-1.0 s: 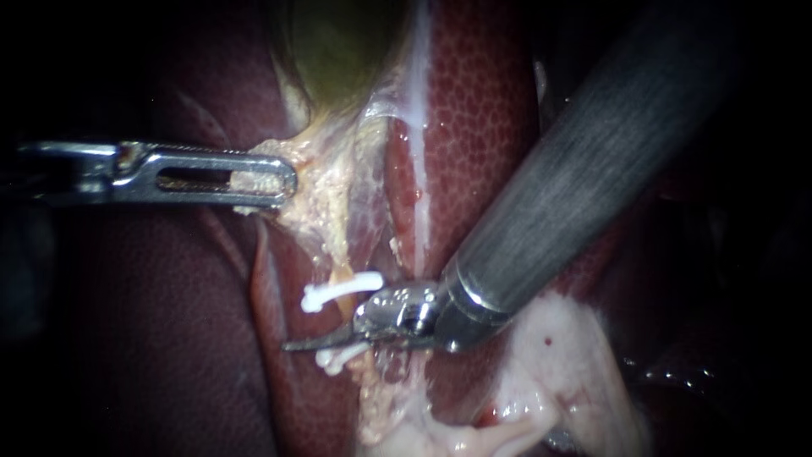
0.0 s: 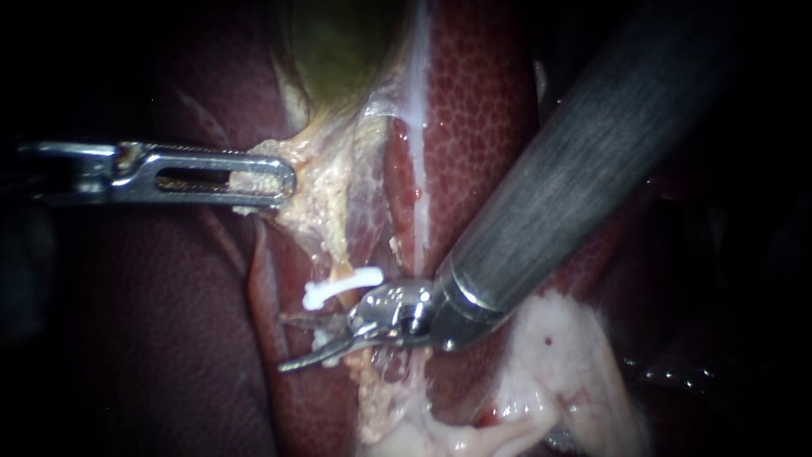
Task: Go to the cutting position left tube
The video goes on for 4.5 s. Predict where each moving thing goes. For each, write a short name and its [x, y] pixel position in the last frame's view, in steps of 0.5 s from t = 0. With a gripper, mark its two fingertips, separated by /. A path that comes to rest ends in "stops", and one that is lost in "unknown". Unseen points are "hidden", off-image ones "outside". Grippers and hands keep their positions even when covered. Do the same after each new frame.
yellowish tube with white clips: [348, 305] [348, 305] [348, 306] [348, 306] [347, 306] [345, 308] [338, 312] [331, 311] stops
right gripper: [278, 369]/[280, 317] [301, 369]/[301, 316] [324, 369]/[322, 314] [359, 354]/[354, 299] [370, 341]/[372, 291] [340, 356]/[353, 305] [315, 363]/[333, 314] [289, 359]/[313, 314] [277, 351]/[307, 308] [275, 349]/[306, 307]

